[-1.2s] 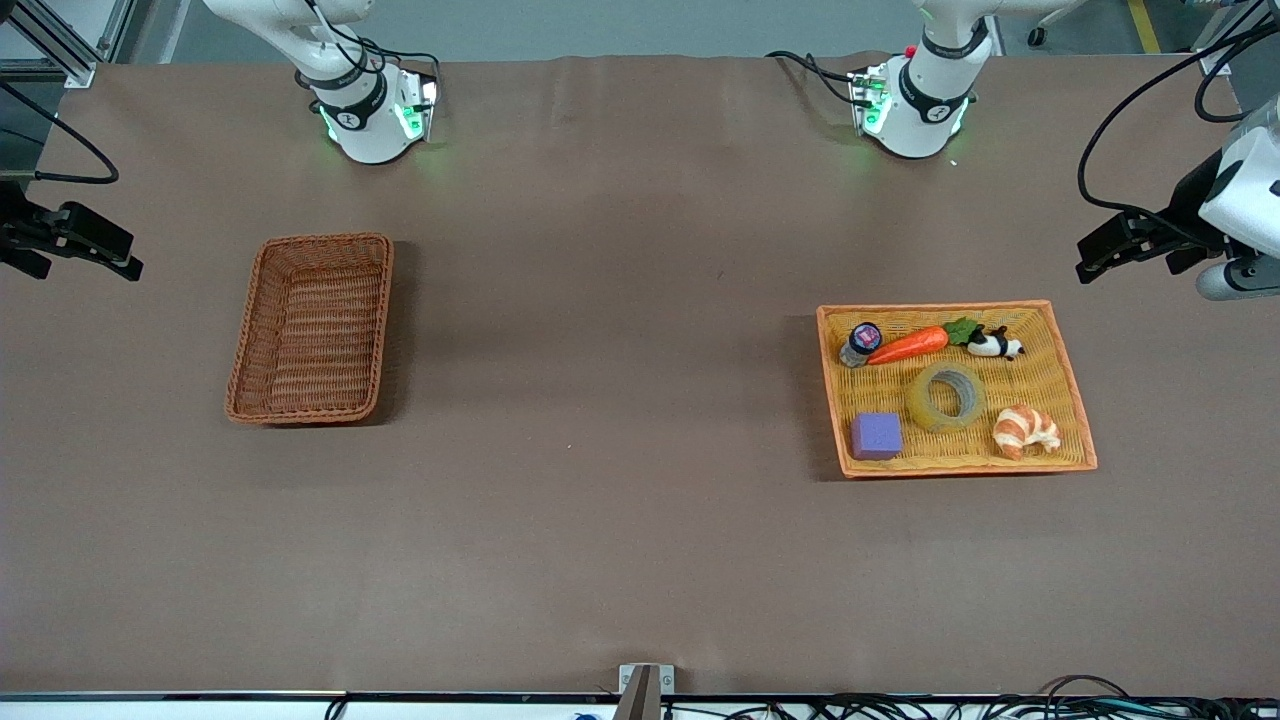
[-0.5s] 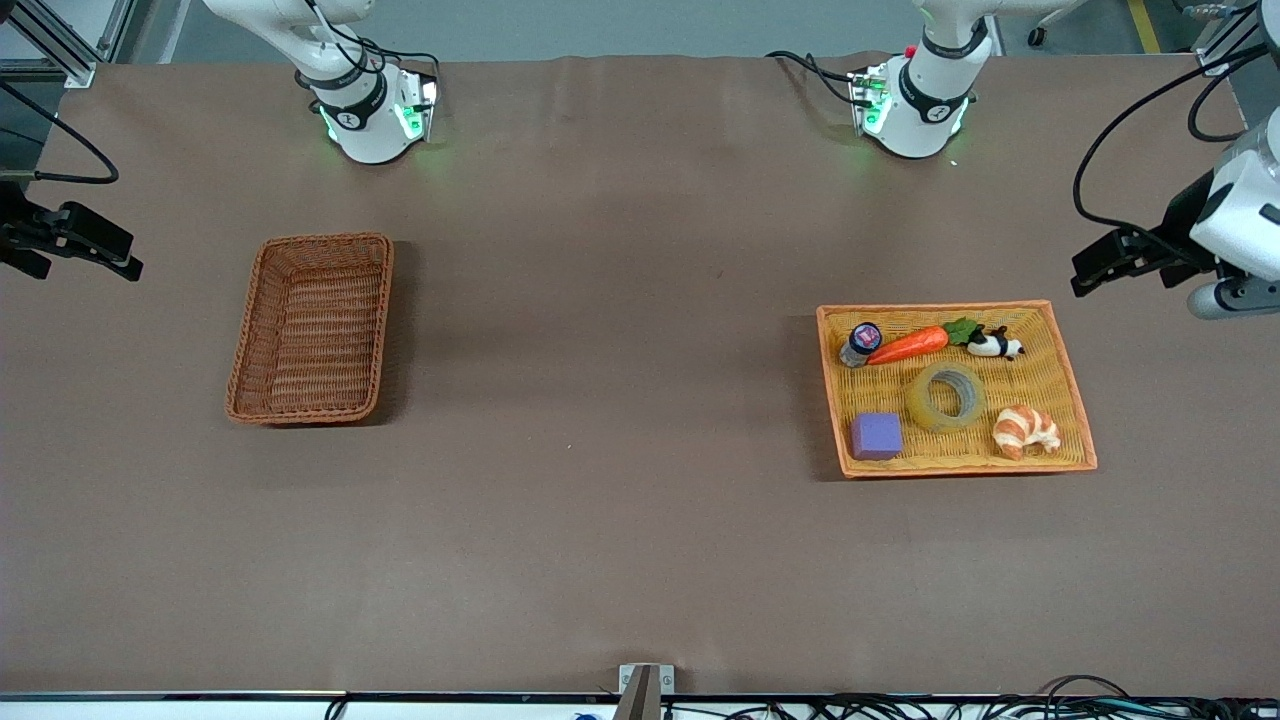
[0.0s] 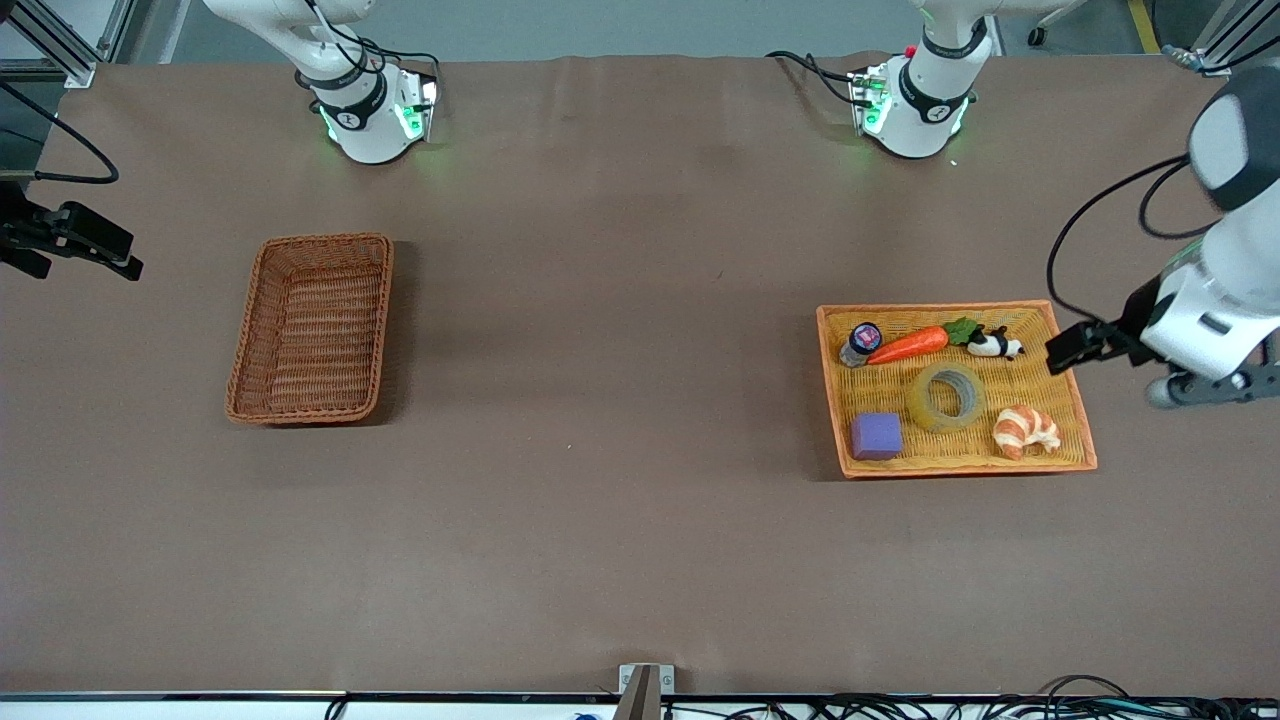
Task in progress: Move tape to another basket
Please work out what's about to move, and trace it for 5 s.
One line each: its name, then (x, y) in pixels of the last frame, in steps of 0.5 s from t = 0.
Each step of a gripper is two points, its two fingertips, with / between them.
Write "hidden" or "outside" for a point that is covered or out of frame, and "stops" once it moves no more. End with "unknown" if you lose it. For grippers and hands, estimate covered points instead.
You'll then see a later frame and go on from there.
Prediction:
yellow tape roll: (946, 398) (946, 398) (946, 398) (946, 398) (936, 400) (888, 397) (729, 374) (626, 356) (584, 354) stops
robot's left gripper: (1055, 366)/(1130, 358) (987, 409)/(1048, 402) (953, 394)/(1005, 388) (959, 395)/(991, 390) (991, 413)/(1004, 411) (919, 395)/(934, 395) (743, 369)/(757, 367) (643, 352)/(655, 351) (600, 351)/(616, 350) (605, 379)/(657, 371) (789, 404)/(859, 385)
robot's right gripper: (49, 270)/(135, 272) (49, 270)/(135, 272) (49, 270)/(135, 272) (49, 270)/(135, 272) (49, 270)/(135, 272) (49, 270)/(134, 272) (48, 270)/(134, 272) (48, 270)/(133, 272) (48, 270)/(133, 272) (82, 275)/(165, 273) (332, 336)/(404, 328)

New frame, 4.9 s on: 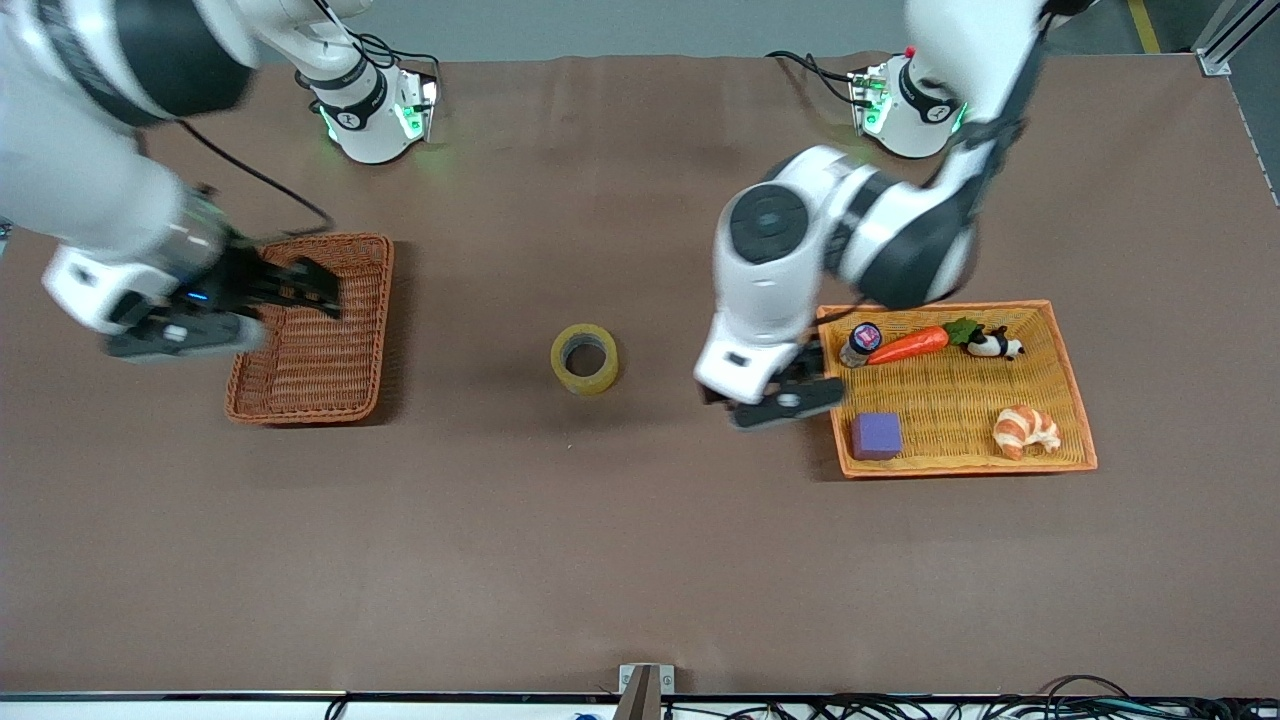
yellow tape roll: (584, 358) (584, 358) (584, 358) (584, 358) (585, 358) (576, 356) (505, 354) (353, 339) (299, 327) (306, 320) (311, 322)
robot's left gripper: (727, 403)/(791, 385) (966, 385)/(1047, 364) (1115, 337)/(1200, 325) (1145, 288)/(1233, 279) (1145, 262)/(1234, 253) (1137, 257)/(1226, 249) (1121, 264)/(1209, 257) (1120, 264)/(1207, 258) (1099, 256)/(1187, 253) stops
robot's right gripper: (255, 321)/(331, 311) (472, 354)/(535, 347) (528, 365)/(581, 354) (542, 362)/(592, 349) (543, 367)/(587, 355) (557, 364)/(569, 362) (489, 362)/(503, 362) (288, 345)/(304, 342) (250, 343)/(264, 339) (273, 333)/(284, 329) (284, 331)/(296, 326)

